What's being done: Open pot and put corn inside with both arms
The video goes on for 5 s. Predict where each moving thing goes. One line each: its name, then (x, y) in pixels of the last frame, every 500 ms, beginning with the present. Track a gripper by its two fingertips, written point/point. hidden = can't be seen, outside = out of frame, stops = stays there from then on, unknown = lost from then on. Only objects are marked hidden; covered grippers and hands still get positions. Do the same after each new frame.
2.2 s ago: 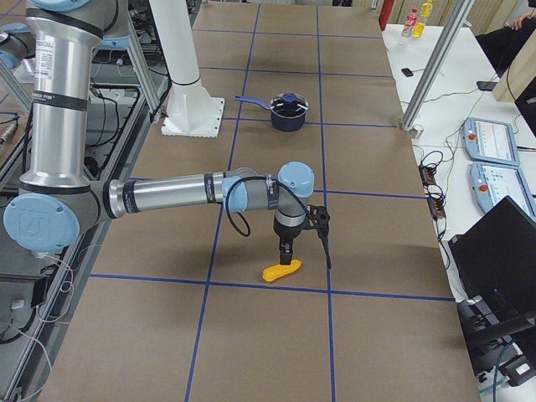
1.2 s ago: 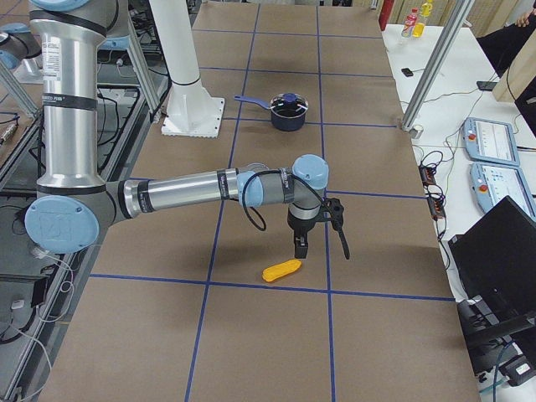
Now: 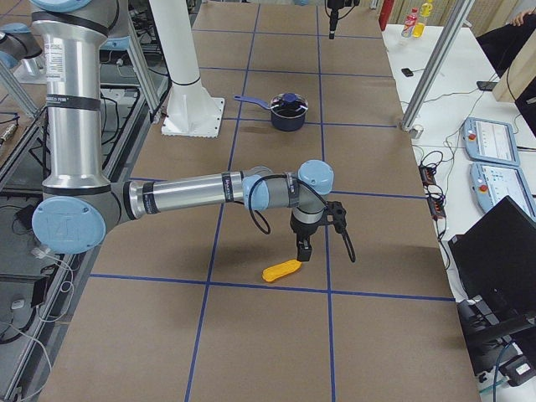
robot's left gripper: (331, 36)/(330, 43) (327, 55)/(325, 64) (321, 66)/(318, 76) (314, 74)/(310, 84) (310, 77)/(306, 87) stops
robot's right gripper: (296, 234)/(300, 260) (293, 232)/(298, 257) (289, 231)/(297, 255) (290, 247)/(299, 271) (288, 249)/(297, 272) (282, 251)/(292, 273) (277, 255)/(286, 276) (274, 260)/(284, 279) (275, 263)/(282, 278) (277, 267)/(282, 276) (280, 261)/(285, 269)

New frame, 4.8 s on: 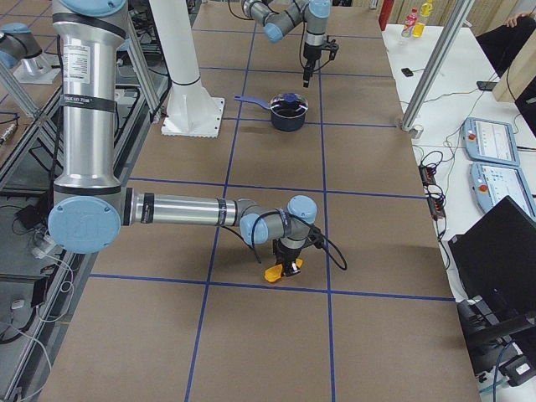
yellow corn cob: (283, 270) (288, 251) (293, 233) (297, 218) (300, 205) (301, 195) (301, 179) (298, 153) (293, 131) (290, 113) (286, 99)
glass lid with blue knob: (289, 103) (289, 103) (289, 103) (289, 103) (289, 103) (289, 103) (290, 102) (296, 93) (304, 79) (311, 66) (317, 54)
robot's left gripper: (309, 77)/(305, 87) (308, 76)/(303, 85) (299, 82)/(293, 92) (293, 89)/(287, 99) (291, 93)/(286, 103) (291, 96)/(286, 104) (291, 96)/(287, 103) (298, 87)/(295, 94) (308, 71)/(305, 77) (316, 55)/(311, 61) (319, 47)/(314, 52)
robot's right gripper: (279, 265)/(283, 273) (282, 253)/(287, 261) (287, 229)/(292, 238) (291, 213)/(295, 221) (296, 203)/(300, 211) (296, 189)/(300, 197) (296, 177)/(300, 185) (294, 152)/(297, 159) (284, 122)/(286, 129) (278, 102)/(280, 108) (283, 96)/(285, 103)

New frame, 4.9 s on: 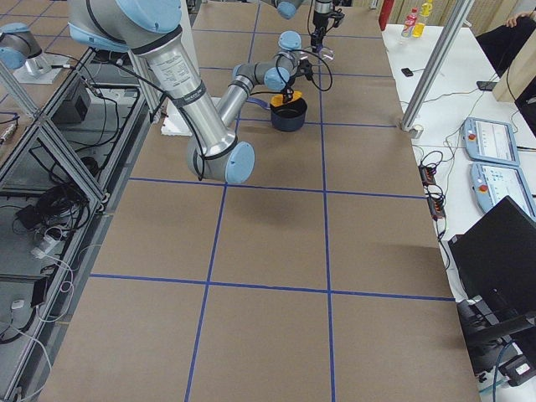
yellow corn cob: (286, 98) (286, 105) (286, 111) stops
glass lid with blue knob: (317, 54) (315, 49) (313, 45) (311, 50) (309, 56) (308, 58) (307, 61) stops
robot's left gripper: (318, 47)/(314, 53) (319, 42)/(314, 47) (315, 38)/(310, 43) (312, 44)/(307, 49) (311, 48)/(306, 52) (310, 49)/(306, 53) (309, 51)/(304, 55) (309, 52)/(304, 56) (310, 50)/(303, 56) (318, 39)/(311, 45) (325, 22)/(320, 28)
robot's right gripper: (282, 96)/(284, 103) (283, 91)/(286, 106) (284, 87)/(288, 104) (287, 88)/(291, 105) (287, 88)/(291, 105) (287, 88)/(291, 105) (287, 89)/(291, 106) (287, 89)/(291, 106) (288, 91)/(292, 108) (302, 107)/(306, 125) (317, 132)/(319, 151)

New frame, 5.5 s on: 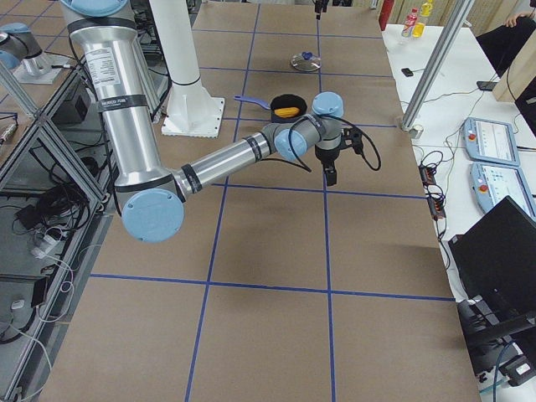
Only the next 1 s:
robot's left gripper: (322, 9)/(316, 16) outside/(312, 7) outside/(308, 4)
robot's right gripper: (323, 176)/(330, 197) (321, 215)/(326, 239) (325, 238)/(327, 266)

